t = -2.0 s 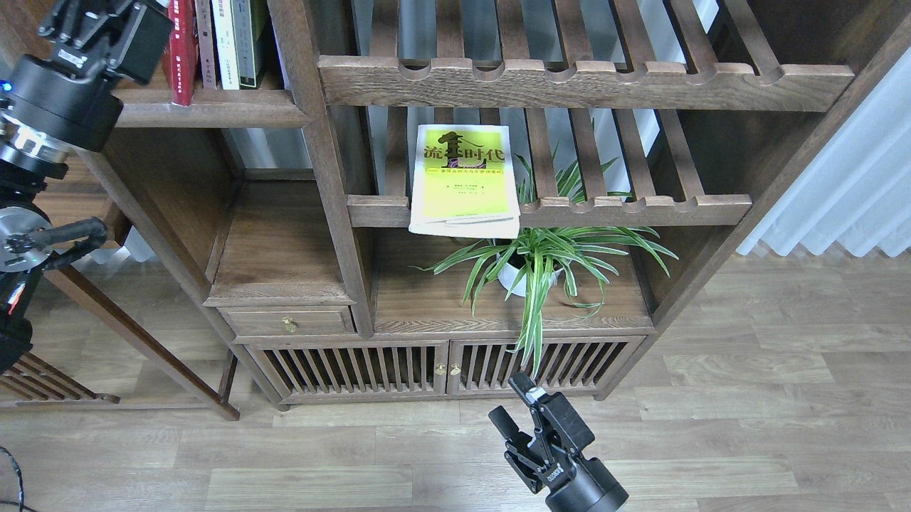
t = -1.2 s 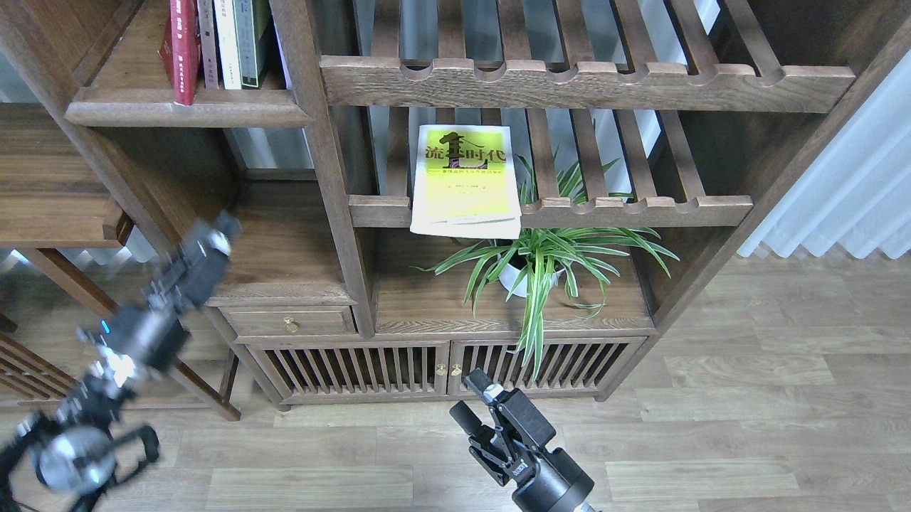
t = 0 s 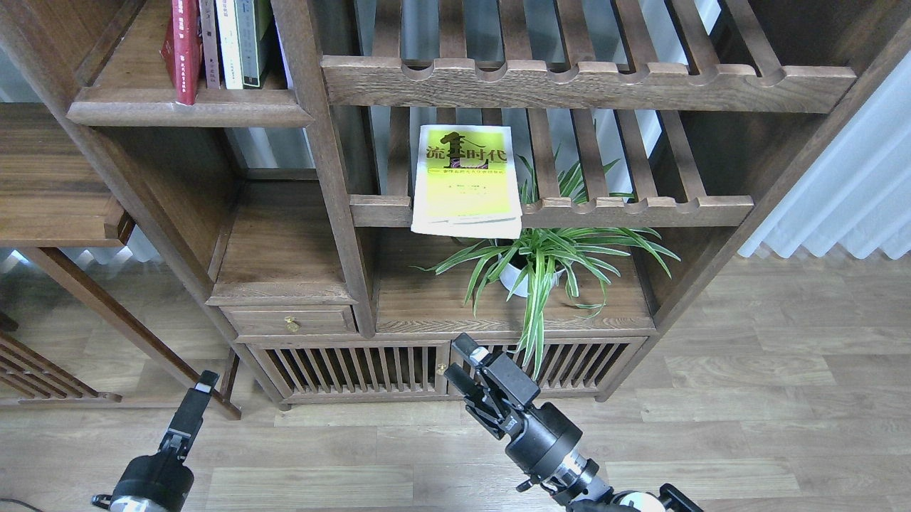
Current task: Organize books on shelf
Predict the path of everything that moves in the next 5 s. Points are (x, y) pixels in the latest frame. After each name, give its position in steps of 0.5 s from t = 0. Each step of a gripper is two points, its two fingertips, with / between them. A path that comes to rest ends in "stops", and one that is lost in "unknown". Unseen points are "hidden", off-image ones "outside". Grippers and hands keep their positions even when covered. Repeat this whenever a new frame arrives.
yellow-green book: (465, 179) (465, 179) (465, 179) (465, 179) (465, 179) (465, 179) (460, 179) (423, 202) (380, 285) (342, 355) (349, 379)
left gripper: (209, 374)/(201, 385) (201, 394)/(194, 405) (199, 398)/(192, 410) (200, 392)/(193, 403) (196, 390)/(189, 401) (185, 383)/(178, 395) (174, 383)/(167, 395) (177, 390)/(169, 402) (184, 414)/(176, 426) (182, 456)/(174, 467) (195, 443)/(188, 460)
right gripper: (461, 341)/(453, 373) (488, 287)/(482, 321) (461, 255)/(467, 291) (461, 210)/(476, 250) (474, 201)/(485, 239) (480, 196)/(490, 226) (481, 203)/(488, 220) (454, 228)/(462, 247) (422, 315)/(431, 337) (390, 377)/(401, 400) (395, 399)/(406, 421)

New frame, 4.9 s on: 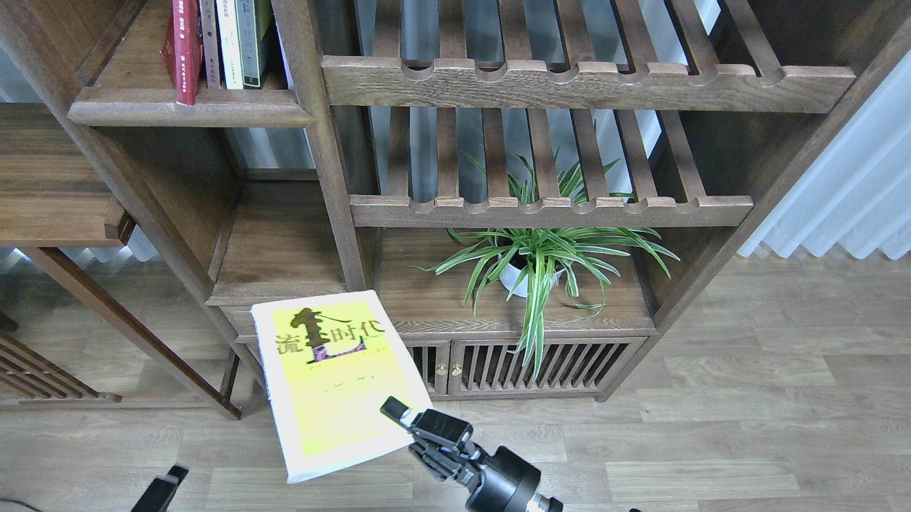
yellow-green book: (339, 384) (375, 367) (382, 379) (382, 399) (383, 406) (385, 413) (389, 417) (389, 409) (380, 418) (354, 423) (243, 424)
left gripper: (179, 468)/(171, 478) (234, 380)/(231, 416) (308, 342)/(314, 376) (343, 363)/(341, 395) (351, 385)/(349, 415) (358, 395)/(355, 423) (361, 395)/(360, 422) (360, 385)/(362, 412) (344, 391)/(344, 407) (308, 400)/(309, 412) (204, 392)/(204, 405)
right gripper: (387, 405)/(399, 428) (416, 383)/(424, 403) (421, 393)/(428, 411) (407, 409)/(416, 428) (403, 412)/(412, 431) (400, 415)/(409, 433) (401, 422)/(409, 439) (405, 429)/(414, 446) (408, 430)/(415, 447) (412, 417)/(423, 439) (448, 377)/(456, 406)

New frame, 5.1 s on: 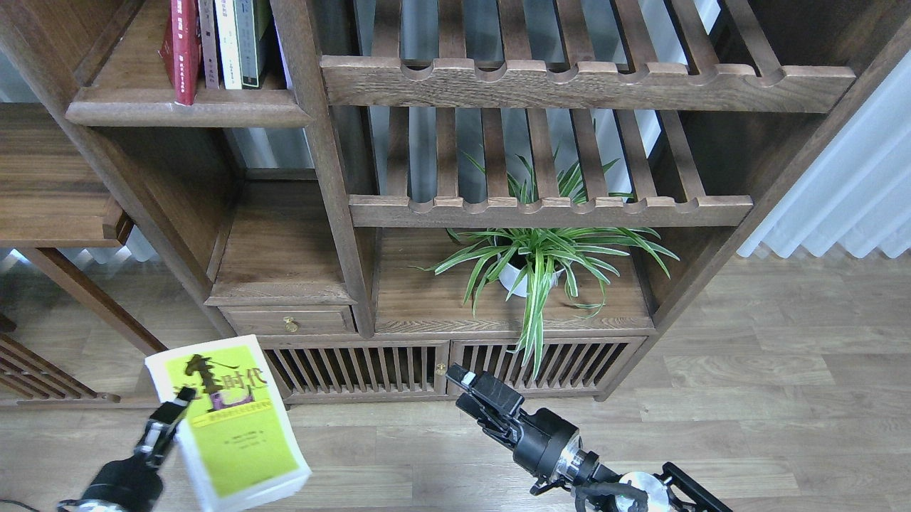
yellow-green book: (228, 424) (136, 379) (124, 313) (165, 206) (102, 72) (86, 40) (76, 23) (70, 9) hidden hidden hidden
left gripper: (189, 391)/(189, 404) (91, 349)/(92, 363) (70, 283)/(73, 297) (100, 164)/(104, 177) (0, 17)/(4, 33) outside outside outside outside outside outside
right gripper: (453, 371)/(461, 401) (459, 357)/(466, 388) (472, 345)/(477, 377) stops

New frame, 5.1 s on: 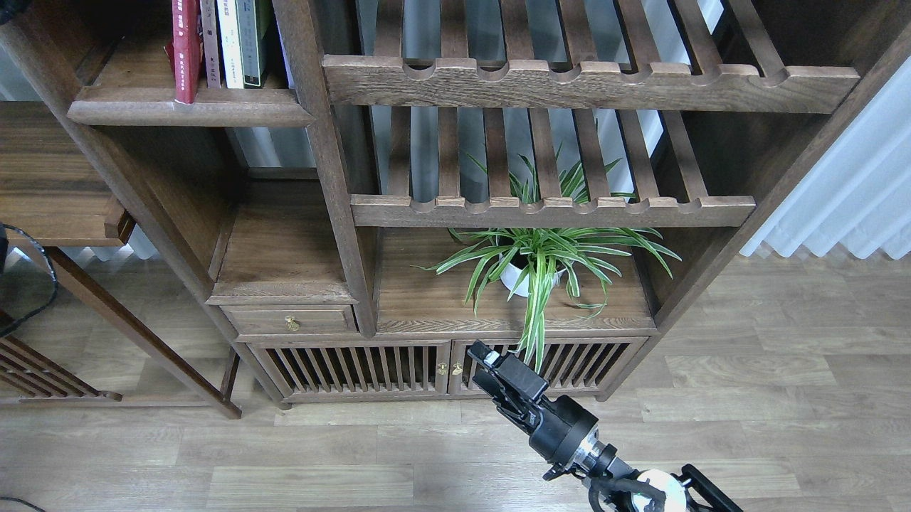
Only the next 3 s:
right gripper: (475, 347)/(477, 377) (475, 346)/(477, 377) (476, 346)/(477, 377) (477, 345)/(479, 376) (479, 343)/(481, 373) (478, 336)/(480, 366) (474, 324)/(474, 356)

